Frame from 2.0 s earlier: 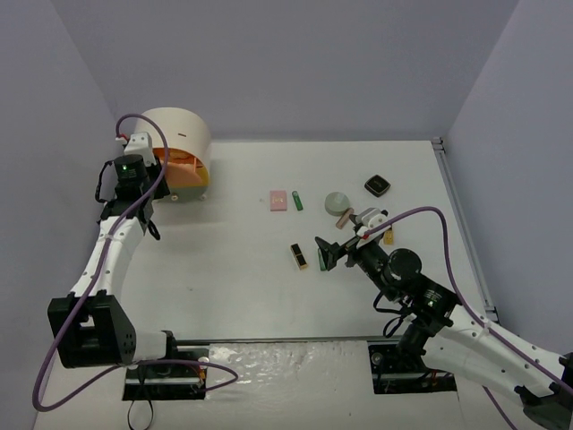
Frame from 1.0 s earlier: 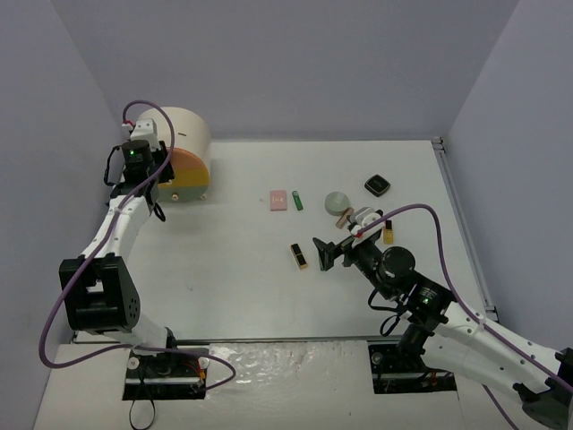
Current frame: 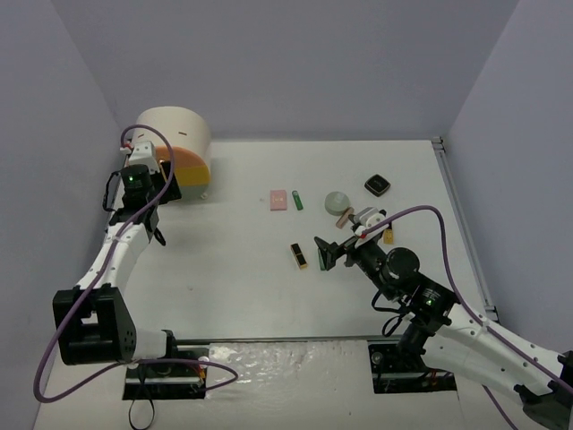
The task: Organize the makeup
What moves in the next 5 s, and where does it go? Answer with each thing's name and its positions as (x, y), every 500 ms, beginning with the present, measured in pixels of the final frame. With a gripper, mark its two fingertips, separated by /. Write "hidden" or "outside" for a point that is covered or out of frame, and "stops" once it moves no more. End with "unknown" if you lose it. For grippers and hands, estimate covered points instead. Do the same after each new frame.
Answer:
yellow drawer: (169, 176) (169, 176) (169, 176) (169, 176) (167, 184) (165, 190) (164, 196) stops
robot's left gripper: (150, 188)/(173, 183) (158, 186)/(176, 183) (158, 181)/(173, 179) (165, 182)/(173, 181) (164, 192)/(171, 191) (160, 209)/(167, 208) (155, 214)/(171, 211) (134, 207)/(168, 199) (196, 199)/(230, 199) (212, 210)/(244, 215) (206, 209)/(239, 215)
robot's right gripper: (316, 237)/(348, 215) (316, 238)/(348, 216) (315, 238)/(347, 216) (314, 238)/(346, 217) (314, 238)/(346, 216) (314, 238)/(346, 216) (314, 238)/(346, 216) (320, 229)/(355, 213) (353, 211)/(387, 212) (360, 206)/(391, 212) (348, 223)/(377, 228)

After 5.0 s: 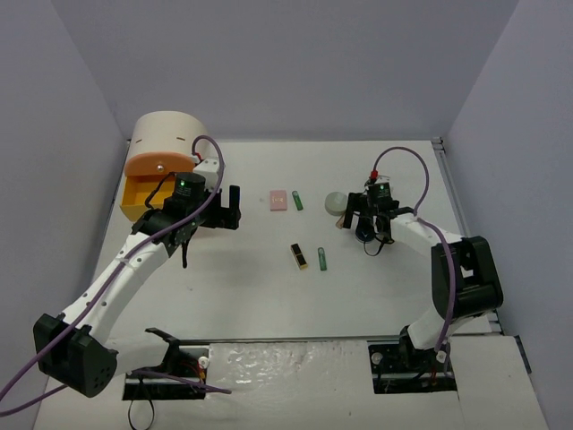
dark blue round jar: (365, 231) (365, 231) (361, 230) (316, 223) (276, 229) (267, 229) (266, 229) (264, 231) (211, 199) (181, 185) (181, 184)
robot's left gripper: (206, 209)/(239, 215) (205, 209)/(239, 214) (206, 210)/(239, 215) (219, 219)/(250, 222) (235, 214)/(261, 213) (248, 228)/(269, 225) (257, 227)/(264, 226) (256, 228)/(262, 227) (204, 200)/(210, 196) (171, 185)/(176, 180) (173, 186)/(177, 180)
robot's right gripper: (348, 223)/(377, 228) (350, 229)/(378, 235) (351, 232)/(370, 235) (309, 223)/(328, 215) (268, 240)/(278, 220) (258, 242)/(267, 220) (257, 242)/(266, 220) (254, 247)/(268, 214) (284, 236)/(306, 206) (306, 233)/(333, 208) (310, 230)/(338, 206)

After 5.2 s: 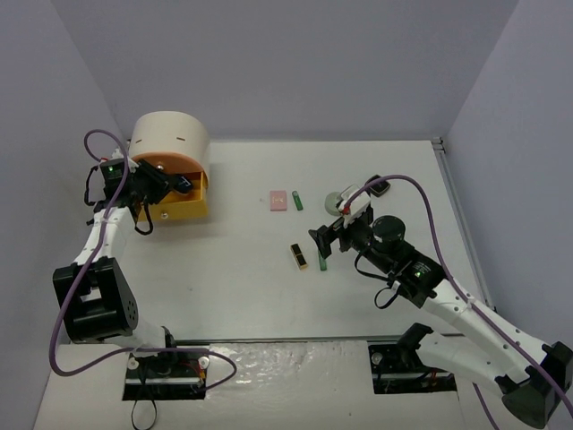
gray-green round puff: (337, 203) (337, 203) (337, 203) (337, 203) (337, 203) (336, 203) (329, 204) (298, 213) (268, 223) (252, 227) (252, 224)
robot's left gripper: (174, 185)/(178, 179) (168, 190)/(180, 173) (156, 182)/(173, 162) (156, 186)/(188, 175) (177, 232)/(209, 228) (177, 229)/(209, 226) (177, 229)/(209, 226) (187, 210)/(218, 206) (222, 213)/(247, 209) (238, 228)/(262, 224) (253, 226)/(260, 225)
robot's right gripper: (310, 230)/(339, 206) (311, 229)/(340, 206) (323, 216)/(356, 200) (340, 196)/(371, 193) (324, 203)/(351, 195) (323, 208)/(348, 199) (326, 208)/(346, 201) (294, 211)/(312, 196) (245, 241)/(257, 214) (247, 240)/(259, 213) (249, 241)/(261, 213)

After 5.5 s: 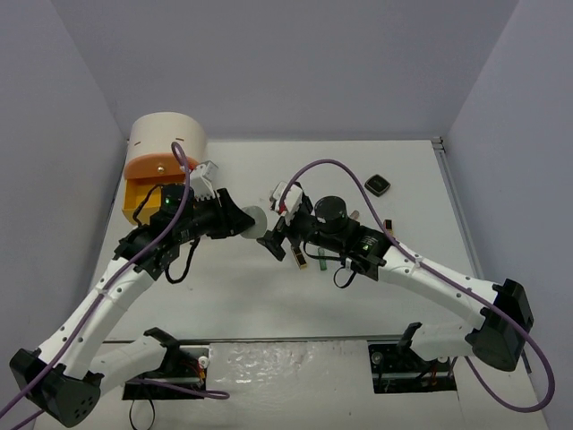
gray-green round puff: (252, 222) (205, 202) (156, 185) (160, 190) (161, 192) (161, 190) (160, 189) (158, 189) (157, 188) (157, 188) hidden
black square compact: (377, 185) (377, 185) (377, 185) (377, 185) (377, 185) (377, 185) (377, 185) (377, 185) (375, 185) (375, 185) (325, 194)
robot's left gripper: (244, 221)/(252, 220) (171, 193)/(178, 187) (149, 190)/(154, 182) (152, 193)/(157, 182) (149, 192)/(157, 175) (131, 177)/(143, 160) (158, 206)/(185, 193) (178, 238)/(208, 231) (173, 237)/(204, 230) (173, 237)/(204, 230) (179, 238)/(209, 232)
robot's right gripper: (258, 238)/(277, 205) (301, 228)/(328, 203) (313, 223)/(344, 202) (315, 222)/(347, 202) (317, 220)/(350, 201) (328, 209)/(363, 194) (368, 179)/(401, 180) (368, 182)/(396, 191) (364, 177)/(388, 190) (368, 181)/(387, 191) (335, 193)/(355, 193)

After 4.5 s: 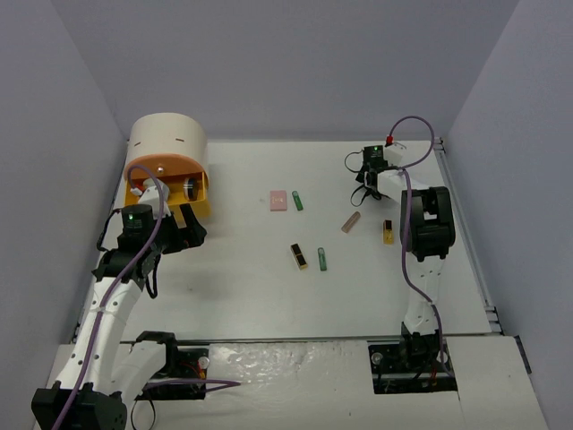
gray-green round puff: (157, 188) hidden hidden hidden (157, 188) (157, 188) (157, 188) (157, 188) (157, 188) (160, 187) (168, 184)
black square compact: (375, 185) (325, 194) (267, 211) (243, 229) (236, 229) (235, 229) (223, 224) (175, 204) (145, 194) (147, 188) (156, 186)
robot's left gripper: (173, 237)/(204, 230) (179, 238)/(209, 232) (193, 211)/(217, 203) (212, 220)/(232, 213) (226, 230)/(238, 226) (229, 226)/(234, 224) (216, 219)/(221, 217) (149, 200)/(154, 195) (132, 195)/(135, 190) (135, 185)/(138, 180) (146, 188)/(148, 183)
robot's right gripper: (368, 181)/(387, 191) (335, 193)/(355, 193) (259, 221)/(273, 200) (240, 245)/(247, 220) (235, 244)/(241, 220) (233, 244)/(239, 220) (249, 242)/(261, 208) (295, 230)/(319, 200) (302, 226)/(329, 197) stops

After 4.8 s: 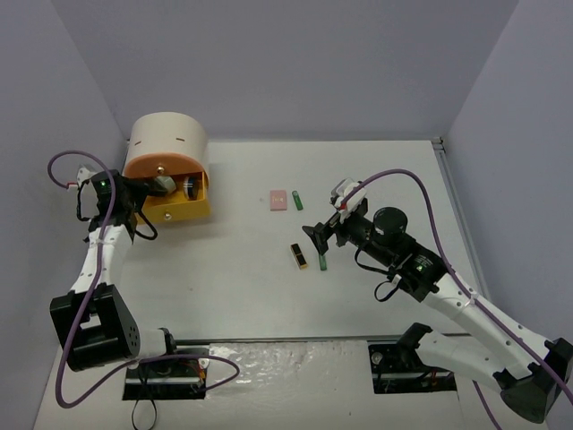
gray-green round puff: (165, 185) (172, 183) (177, 183) (177, 183) (177, 184) (177, 184) (177, 184) (177, 184) (177, 184) (177, 184) hidden
black square compact: (152, 187) (161, 185) (165, 186) (165, 190) (166, 190) (166, 190) (166, 190) (166, 190) (166, 190) (166, 190) hidden
pink square palette: (278, 200) (278, 200) (278, 200) (278, 200) (278, 200) (278, 200) (278, 200) (278, 200) (277, 200) (264, 194) hidden
robot's left gripper: (141, 188)/(144, 183) (149, 186)/(151, 181) (153, 187)/(154, 182) (146, 187)/(152, 165) (157, 160)/(181, 139) (242, 181)/(275, 181) (264, 197)/(293, 200) (264, 202)/(292, 204) (271, 204)/(284, 205) (253, 197)/(269, 197) (164, 191)/(181, 183)
robot's right gripper: (304, 226)/(330, 198) (303, 226)/(330, 199) (303, 227)/(329, 199) (304, 225)/(331, 198) (310, 218)/(341, 196) (335, 208)/(372, 194) (341, 212)/(378, 199) stops

